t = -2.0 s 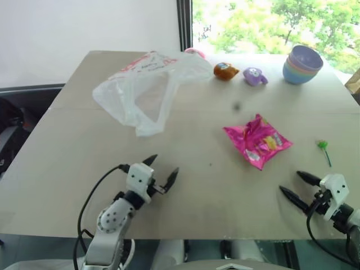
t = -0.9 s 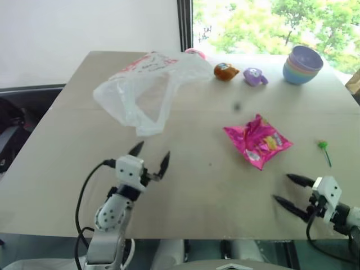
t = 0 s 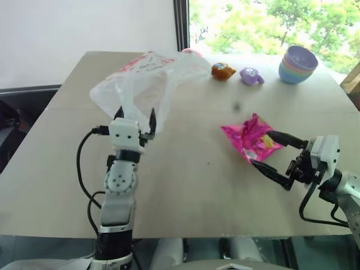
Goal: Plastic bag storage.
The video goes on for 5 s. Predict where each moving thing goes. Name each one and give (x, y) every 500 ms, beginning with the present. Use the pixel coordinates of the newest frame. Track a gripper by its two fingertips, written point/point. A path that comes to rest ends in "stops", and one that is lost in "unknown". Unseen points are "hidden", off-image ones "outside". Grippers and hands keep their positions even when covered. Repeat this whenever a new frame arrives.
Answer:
white plastic bag: (146, 87) (145, 87) (145, 86) (144, 88) (148, 94) (150, 99) (172, 95) (184, 96) (176, 97) (171, 101) (160, 101)
pink snack packet: (255, 140) (254, 139) (252, 138) (237, 128) (203, 109) (185, 92) (213, 74) (250, 76) (217, 89) (181, 105) (176, 129)
left gripper: (121, 106)/(154, 107) (131, 107)/(144, 104) (137, 104)/(142, 102) (146, 103)/(148, 104) (156, 113)/(158, 115) (185, 132)/(187, 134) (207, 130)/(208, 132) (192, 114)/(193, 115) (162, 113)/(164, 115) (135, 114)/(137, 116) (114, 104)/(117, 106)
right gripper: (250, 160)/(266, 132) (250, 152)/(262, 133) (250, 144)/(255, 135) (233, 134)/(235, 133) (202, 117)/(203, 115) (181, 104)/(182, 102) (212, 88)/(214, 86) (245, 92)/(248, 90) (217, 102)/(219, 100) (186, 117)/(187, 115) (183, 137)/(183, 136)

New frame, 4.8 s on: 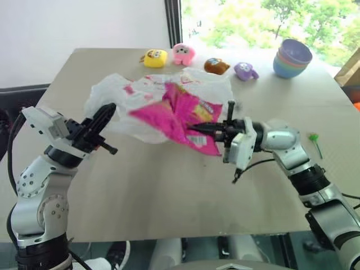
white plastic bag: (160, 102) (159, 100) (169, 106) (175, 107) (186, 109) (200, 110) (199, 109) (196, 110) (195, 110) stops
pink snack packet: (181, 119) (170, 141) (184, 102) (176, 108) (179, 112) (188, 115) (187, 115) (185, 116) stops
green lollipop: (315, 144) (315, 144) (315, 144) (315, 144) (317, 145) (321, 146) (319, 145) (314, 143) (292, 140) (278, 147) (274, 154)
left gripper: (113, 103)/(116, 105) (115, 105)/(118, 107) (136, 120)/(138, 122) (128, 108)/(132, 110) (135, 102)/(140, 105) (153, 100)/(157, 103) (158, 104)/(162, 107) stops
right gripper: (187, 128)/(188, 127) (178, 148)/(178, 146) (185, 104)/(186, 102) (210, 133)/(213, 115) (231, 122)/(243, 99) (251, 84)/(275, 65) (304, 143)/(323, 136) (315, 157)/(321, 154) (299, 131)/(301, 128) (283, 138)/(291, 131) (274, 158)/(286, 145)

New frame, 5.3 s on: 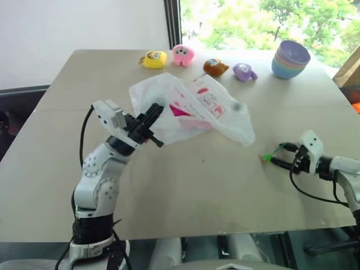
white plastic bag: (191, 109) (191, 109) (191, 109) (191, 109) (187, 109) (182, 108) (177, 106) (176, 105) (177, 106) (181, 88) (208, 44)
pink snack packet: (183, 114) (183, 114) (183, 114) (183, 114) (182, 113) (180, 112) (178, 112) (177, 112) (178, 112) (188, 100) (210, 69)
green lollipop: (272, 154) (258, 164) (249, 168) (232, 148) (204, 119) hidden hidden hidden hidden hidden hidden
left gripper: (157, 103)/(161, 106) (156, 104)/(160, 106) (156, 103)/(160, 106) (156, 105)/(160, 107) (149, 104)/(153, 107) (139, 99)/(143, 102) (129, 93)/(134, 94) (126, 91)/(131, 92) (127, 93)/(132, 94) (126, 68)/(131, 69) (134, 12)/(137, 12)
right gripper: (269, 159)/(279, 145) (264, 169)/(271, 154) (254, 172)/(258, 160) (231, 151)/(235, 142) (202, 123)/(207, 117) (193, 115)/(201, 104) (197, 119)/(212, 98) (217, 118)/(234, 98) (230, 124)/(238, 114) (247, 86)/(249, 84) (287, 11)/(289, 11)

